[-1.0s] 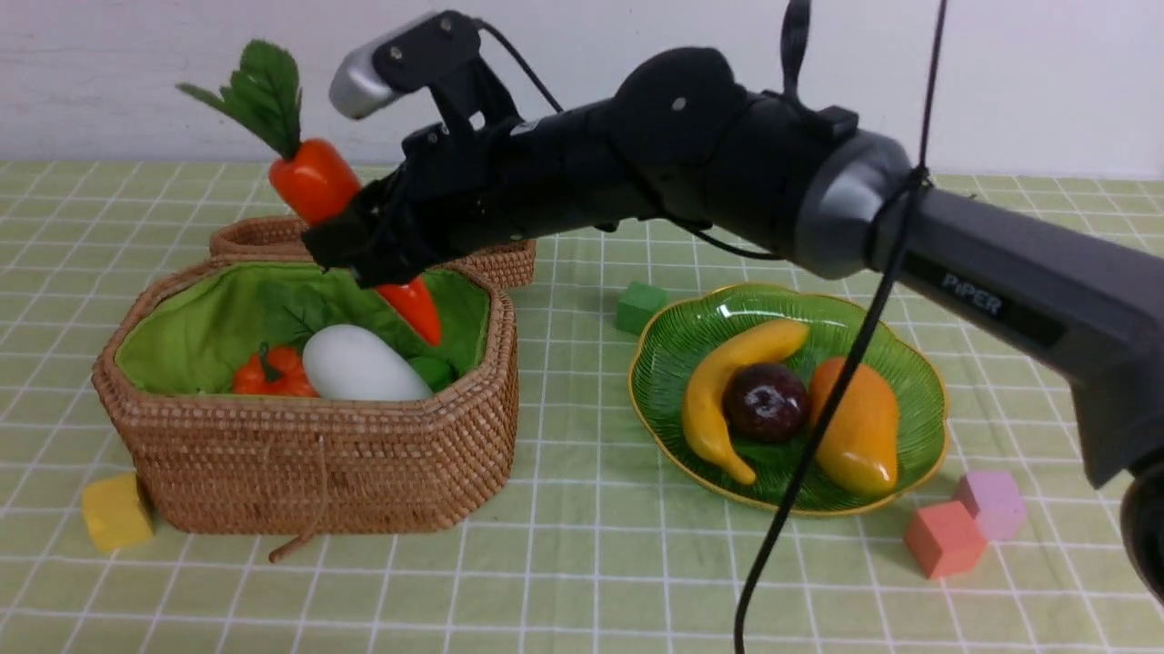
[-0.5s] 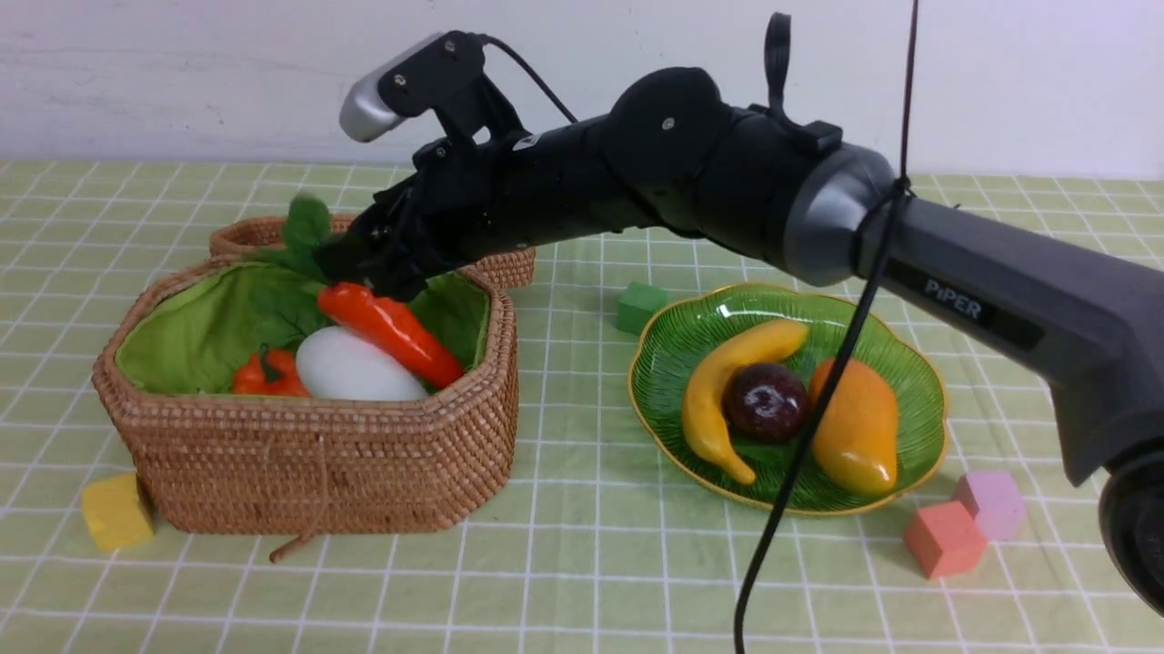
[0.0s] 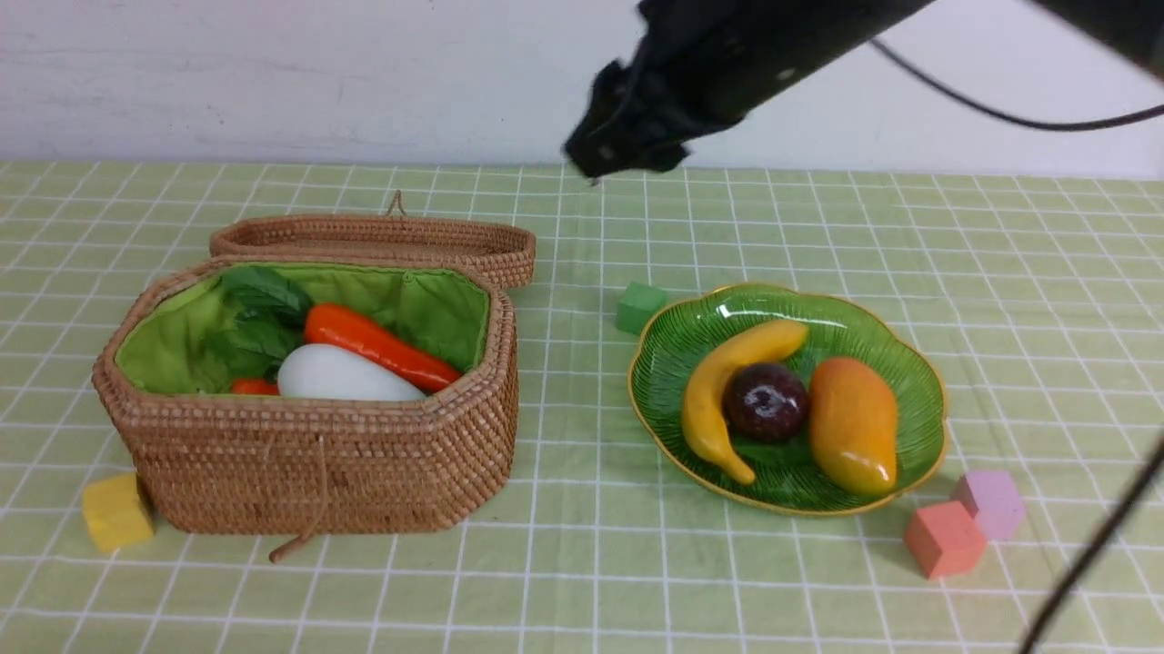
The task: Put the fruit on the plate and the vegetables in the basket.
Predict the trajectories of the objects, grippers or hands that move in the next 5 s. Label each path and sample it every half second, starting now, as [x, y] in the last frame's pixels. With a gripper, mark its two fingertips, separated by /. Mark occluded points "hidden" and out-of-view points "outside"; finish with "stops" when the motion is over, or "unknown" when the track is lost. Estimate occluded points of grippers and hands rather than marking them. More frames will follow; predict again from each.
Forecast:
robot's right gripper: [591, 157]/[627, 124] [1088, 200]/[1088, 200] outside outside outside outside outside stops

